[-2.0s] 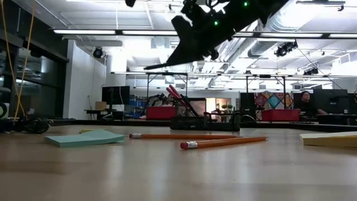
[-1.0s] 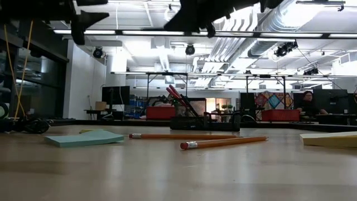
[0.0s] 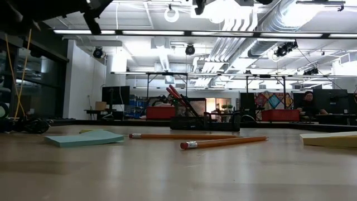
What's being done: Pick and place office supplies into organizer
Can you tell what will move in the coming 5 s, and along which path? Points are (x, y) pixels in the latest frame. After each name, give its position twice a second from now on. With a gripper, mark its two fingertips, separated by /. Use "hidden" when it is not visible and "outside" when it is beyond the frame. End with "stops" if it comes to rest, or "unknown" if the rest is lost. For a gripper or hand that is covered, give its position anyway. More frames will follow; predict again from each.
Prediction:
black pen: hidden hidden hidden hidden hidden hidden (186, 55) (189, 73) (191, 92) (191, 103) (191, 106)
robot's left gripper: outside outside outside outside outside (150, 14)/(150, 13) (180, 43)/(180, 43) (192, 72)/(192, 72) (190, 80)/(191, 79) (192, 81)/(195, 78) (203, 59)/(203, 56)
robot's right gripper: outside outside outside outside outside (176, 1)/(183, 13) (207, 37)/(214, 44) (236, 52)/(243, 57) (237, 51)/(244, 55) (236, 50)/(244, 54) (234, 49)/(243, 54)

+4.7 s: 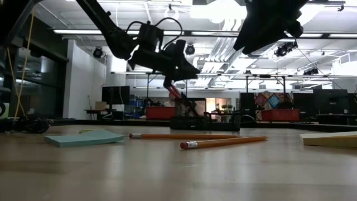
robot's left gripper: (198, 76)/(200, 73) (202, 51)/(203, 50) (180, 39)/(180, 39) (132, 38)/(132, 38) (101, 79)/(101, 78) (85, 105)/(85, 104) (82, 112)/(84, 109) (88, 115)/(91, 112) (93, 122)/(97, 120) (91, 134)/(94, 134) (96, 134)/(96, 134)
robot's right gripper: (235, 50)/(243, 54) (233, 47)/(243, 53) (234, 47)/(243, 52) (236, 50)/(246, 55) (238, 53)/(247, 58) (239, 55)/(247, 59) (240, 55)/(247, 59) (244, 58)/(251, 63) (251, 62)/(257, 67) (253, 64)/(259, 69) (251, 67)/(256, 71)

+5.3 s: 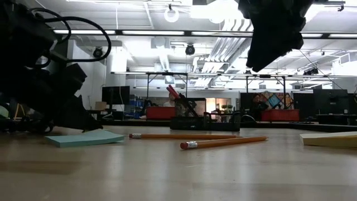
small yellow sticky note pad: (94, 132) (100, 132) (100, 132) (100, 132) (100, 132) (100, 132) (101, 131) (102, 128) (116, 110) (151, 66) (173, 41)
robot's left gripper: (99, 132)/(100, 132) (106, 122)/(106, 122) (107, 109)/(109, 107) (92, 119)/(94, 118) (92, 130)/(94, 131) (101, 132)/(104, 133) (100, 134)/(104, 135) (100, 138)/(105, 140) (112, 127)/(112, 127) (157, 49)/(158, 49) (177, 43)/(177, 43)
robot's right gripper: (249, 68)/(254, 72) (249, 68)/(255, 72) (255, 69)/(259, 73) (264, 71)/(265, 76) (268, 70)/(267, 76) (266, 70)/(265, 76) (265, 69)/(263, 75) (261, 68)/(260, 74) (245, 64)/(246, 69) (205, 3)/(208, 17) outside/(234, 13)

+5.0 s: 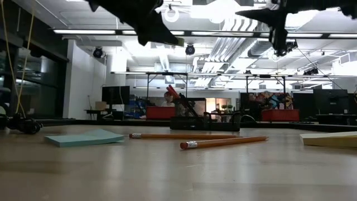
small yellow sticky note pad: (173, 41) (174, 66) (177, 86) (182, 100) (184, 112) (182, 121) (181, 124) stops
robot's left gripper: (177, 43)/(177, 43) (172, 62)/(172, 62) (180, 93)/(180, 93) (185, 100)/(185, 100) (185, 104)/(185, 104) (184, 105)/(186, 104) (206, 71)/(210, 67) (212, 43)/(215, 39) outside outside outside
robot's right gripper: outside/(234, 13) (255, 1)/(252, 16) (254, 4)/(251, 19) (253, 8)/(252, 23) (253, 12)/(251, 27) (252, 15)/(251, 30) (252, 15)/(252, 30) (261, 18)/(258, 36) (285, 23)/(276, 42) (263, 73)/(254, 83) (243, 92)/(235, 100)

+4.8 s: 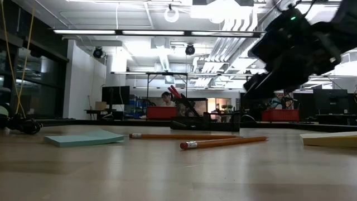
orange pencil: (224, 142) (224, 142) (224, 142) (224, 142) (227, 142) (231, 142) (221, 138) (211, 135) (212, 137) (213, 139) (213, 141)
orange pencil: (186, 136) (186, 136) (186, 136) (186, 136) (186, 136) (186, 136) (181, 136) (176, 136) stops
robot's right gripper: (255, 93)/(245, 99) (221, 93)/(217, 97) (213, 66)/(208, 72) (245, 105)/(231, 109) (244, 124)/(230, 127) (245, 144)/(232, 144) (235, 159)/(226, 159) (223, 149)/(222, 149) (219, 126)/(218, 126) (245, 136)/(231, 141) (263, 148)/(250, 149)

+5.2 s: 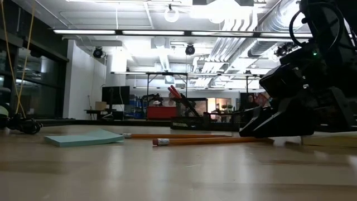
orange pencil: (213, 141) (212, 143) (212, 140) (215, 138) (215, 138) (215, 138) (215, 137) (214, 128) (211, 84) (211, 22) hidden
robot's right gripper: (265, 154)/(251, 154) (263, 160)/(255, 160) (251, 151)/(251, 151) (243, 125)/(243, 125) (250, 128)/(243, 128) (237, 137)/(230, 137) (240, 156)/(234, 155) (223, 129)/(223, 130) (212, 85)/(212, 85) (215, 24)/(215, 24) outside

